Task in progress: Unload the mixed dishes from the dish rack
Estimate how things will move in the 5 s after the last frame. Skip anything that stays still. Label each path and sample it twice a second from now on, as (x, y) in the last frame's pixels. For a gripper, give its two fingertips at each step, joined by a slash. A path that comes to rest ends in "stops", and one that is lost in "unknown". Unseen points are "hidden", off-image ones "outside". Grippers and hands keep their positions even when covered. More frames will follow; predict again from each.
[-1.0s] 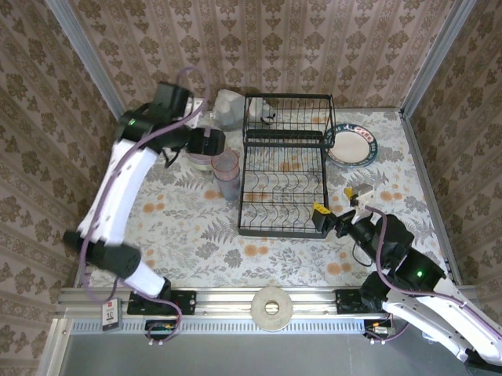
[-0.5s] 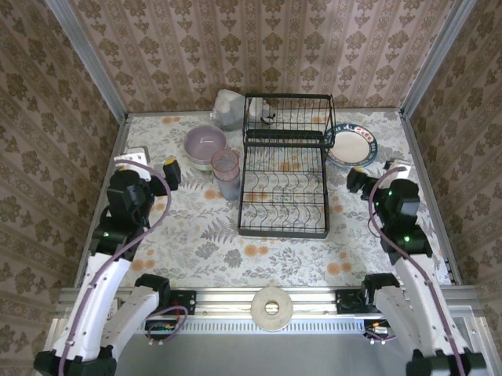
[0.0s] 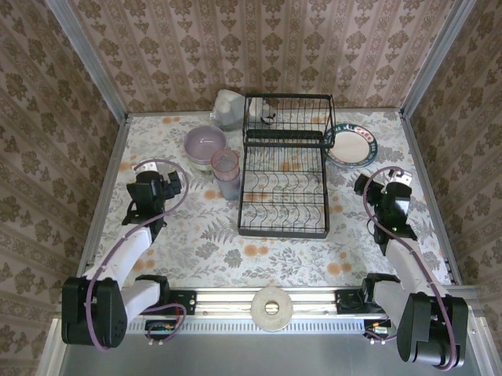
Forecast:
robot's left gripper: (140, 180)/(169, 172) (144, 175)/(172, 168) (139, 170)/(167, 164) (141, 175)/(169, 170) (149, 179)/(176, 177) stops
robot's right gripper: (366, 176)/(393, 187) (364, 177)/(390, 187) (365, 176)/(391, 185) (365, 177)/(391, 186) (365, 176)/(392, 185) (333, 179)/(360, 178) (337, 172)/(364, 171) stops

